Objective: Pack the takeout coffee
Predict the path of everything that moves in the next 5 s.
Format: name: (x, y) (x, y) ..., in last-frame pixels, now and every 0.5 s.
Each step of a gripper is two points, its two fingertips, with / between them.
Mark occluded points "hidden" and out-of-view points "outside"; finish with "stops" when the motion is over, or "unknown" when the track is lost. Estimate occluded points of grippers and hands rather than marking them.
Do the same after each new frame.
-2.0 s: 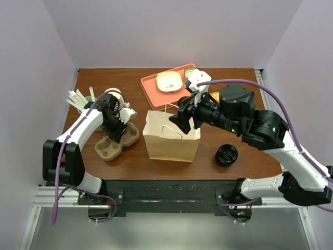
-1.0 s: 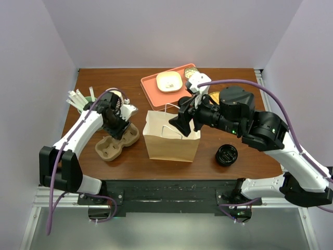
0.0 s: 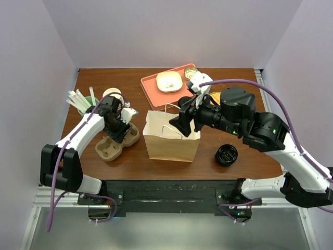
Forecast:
brown pulp cup carrier: (117, 142) (117, 140) (116, 144) (117, 144) (122, 143) stops
robot's left gripper: (115, 136)/(121, 142) (116, 138)/(120, 141) (114, 139)/(119, 142) (115, 139)/(119, 142) (118, 135)/(122, 137) (115, 131)/(120, 133) (106, 119)/(125, 115) (113, 137)/(126, 128) (114, 130)/(125, 132) (122, 130)/(130, 135) (122, 134)/(130, 138)
robot's right gripper: (170, 120)/(181, 106) (170, 120)/(181, 106) (171, 122)/(182, 108) (173, 121)/(184, 108) (175, 122)/(186, 108) (177, 121)/(189, 108) (179, 120)/(190, 108) (180, 119)/(192, 107) (176, 118)/(188, 107) stops

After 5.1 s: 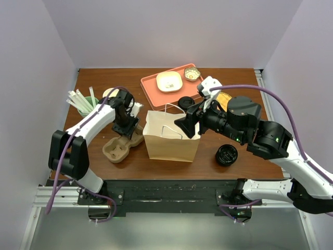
brown pulp cup carrier: (123, 142) (123, 142) (123, 142) (123, 141) (122, 137) (125, 131) (126, 129) stops
brown pulp cup carrier: (124, 143) (124, 143) (124, 143) (124, 142) (122, 138) (125, 132) (126, 130) stops
robot's left gripper: (122, 135)/(130, 139) (123, 134)/(130, 137) (122, 129)/(130, 132) (123, 133)/(128, 137) (125, 121)/(130, 125) (129, 108)/(134, 112) (120, 118)/(128, 121) (121, 124)/(129, 126) (122, 125)/(130, 126) (124, 126)/(129, 127) (123, 122)/(127, 123)
robot's right gripper: (175, 120)/(187, 108) (172, 121)/(184, 108) (172, 122)/(185, 109) (172, 123)/(184, 111) (170, 123)/(182, 110) (168, 122)/(180, 109) (166, 121)/(178, 109) stops

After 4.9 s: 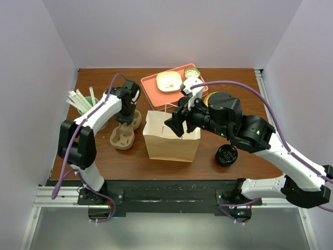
brown pulp cup carrier: (125, 129) (125, 129) (125, 129) (125, 129) (125, 129) (125, 129) (124, 128) (123, 124) (126, 113) (133, 86) (141, 83)
robot's left gripper: (123, 123)/(127, 124) (121, 123)/(129, 125) (120, 124)/(128, 126) (122, 124)/(129, 126) (123, 125)/(129, 126) (123, 125)/(129, 126) (123, 125)/(128, 126) (121, 120)/(126, 121) (123, 111)/(129, 111) (131, 81)/(136, 82) (139, 77)/(143, 81)
robot's right gripper: (165, 121)/(177, 109) (164, 121)/(176, 109) (164, 121)/(176, 109) (164, 121)/(176, 109) (164, 121)/(176, 109) (164, 121)/(176, 109) (164, 121)/(176, 109) (164, 121)/(175, 109) (163, 121)/(175, 109) (175, 112)/(189, 104) (187, 114)/(203, 109)

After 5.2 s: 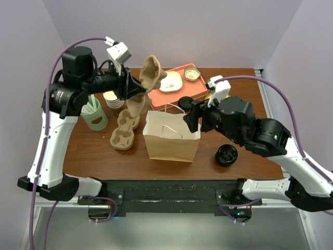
brown pulp cup carrier: (146, 86) (151, 98) (161, 102) (164, 107) (164, 110) (164, 113) (165, 116) (165, 118) (167, 121) (169, 123) (170, 121)
robot's left gripper: (142, 84)/(145, 88) (148, 94)/(150, 101) (159, 98)/(160, 105) (162, 104)/(163, 111) (163, 106)/(164, 113) (162, 109)/(163, 115) (163, 112)/(164, 119) (165, 115)/(166, 121) (166, 117)/(167, 123) (170, 119)/(171, 125) (172, 117)/(173, 123)
robot's right gripper: (184, 116)/(199, 111) (182, 109)/(196, 102) (182, 122)/(194, 112) (175, 136)/(180, 121) (171, 136)/(174, 128) (173, 139)/(173, 139) (174, 142)/(174, 138) (181, 137)/(184, 127) (189, 122)/(195, 113) (196, 117)/(204, 113) (197, 119)/(205, 116)

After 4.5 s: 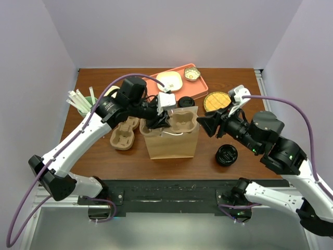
robot's left gripper: (170, 119)/(170, 125) (172, 117)/(173, 123) (173, 115)/(174, 122) (168, 100)/(174, 114) (159, 88)/(170, 104) (153, 92)/(164, 105) (161, 96)/(169, 109) (161, 98)/(167, 108) (161, 98)/(167, 108) (161, 103)/(164, 108) (160, 101)/(165, 110)
robot's right gripper: (196, 117)/(204, 113) (197, 119)/(205, 116) (196, 121)/(203, 117) (193, 121)/(201, 118) (191, 118)/(199, 116) (181, 117)/(190, 115) (187, 121)/(196, 118) (192, 124)/(201, 121) (193, 122)/(201, 119) (192, 116)/(198, 114) (191, 114)/(198, 112)

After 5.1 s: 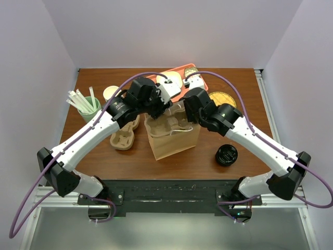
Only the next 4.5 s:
brown pulp cup carrier: (173, 123) (172, 121) (174, 122) (175, 122) (176, 122) (176, 121) (176, 120) (179, 121) (180, 122) (181, 126)
brown paper bag with white handles: (173, 130) (173, 129) (175, 129) (176, 129) (176, 129) (176, 128) (176, 128) (178, 128) stops
robot's left gripper: (160, 101)/(165, 109) (163, 105)/(163, 105) (167, 105)/(167, 105) (169, 105)/(169, 105) (168, 106)/(168, 106) (168, 106)/(168, 106) (168, 105)/(168, 105) (169, 105)/(169, 105) (171, 107)/(171, 107) (172, 107)/(172, 107)
robot's right gripper: (190, 112)/(196, 110) (186, 99)/(196, 96) (174, 112)/(185, 109) (175, 119)/(184, 116) (173, 117)/(179, 115) (173, 113)/(180, 111) (174, 110)/(179, 108) (172, 99)/(182, 95) (195, 106)/(205, 104) (194, 114)/(203, 111)

